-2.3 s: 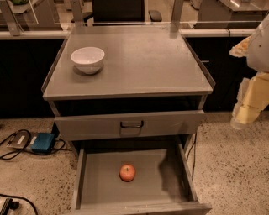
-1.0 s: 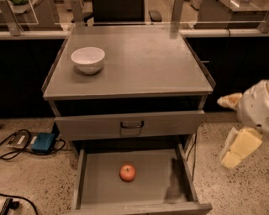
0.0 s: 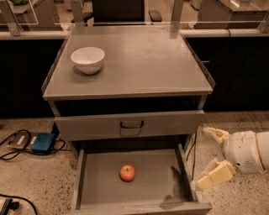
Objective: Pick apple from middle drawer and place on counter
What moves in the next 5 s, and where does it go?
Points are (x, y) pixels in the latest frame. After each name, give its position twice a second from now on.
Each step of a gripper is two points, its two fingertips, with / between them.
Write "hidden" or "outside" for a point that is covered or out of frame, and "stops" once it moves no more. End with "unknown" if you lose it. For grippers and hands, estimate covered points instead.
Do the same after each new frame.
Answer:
robot gripper with yellow fingers: (204, 130)/(193, 186) (192, 142)/(178, 194) (181, 154)/(163, 202) (171, 154)/(152, 197) (165, 152)/(145, 192) (160, 150)/(139, 190) (150, 148)/(132, 189) (140, 146)/(125, 186) (136, 146)/(122, 186) (135, 149)/(121, 187) (135, 152)/(121, 189)

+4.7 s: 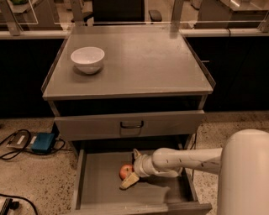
red apple: (127, 173) (127, 172) (128, 169) (128, 169) (128, 170) (137, 160) (145, 150) (152, 142) (151, 130) (150, 118) (149, 108)
robot gripper with yellow fingers: (134, 149)/(121, 187) (134, 153)/(122, 186) (129, 159)/(122, 177) (129, 159)/(122, 178) (129, 160)/(122, 179) (136, 149)/(131, 170) (143, 138)/(140, 161) (148, 130)/(145, 154) (147, 118)/(145, 142) (145, 106)/(144, 131) (144, 96)/(144, 122)

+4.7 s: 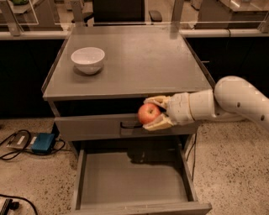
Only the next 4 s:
red apple: (149, 114) (149, 105) (148, 97) (148, 88) (147, 82) (146, 77) (145, 73) stops
robot gripper with yellow fingers: (145, 102)/(144, 127) (144, 93)/(144, 119) (143, 84)/(143, 110) (143, 74)/(143, 101) (142, 69)/(142, 94) (142, 66)/(140, 88) (142, 63)/(138, 82) stops

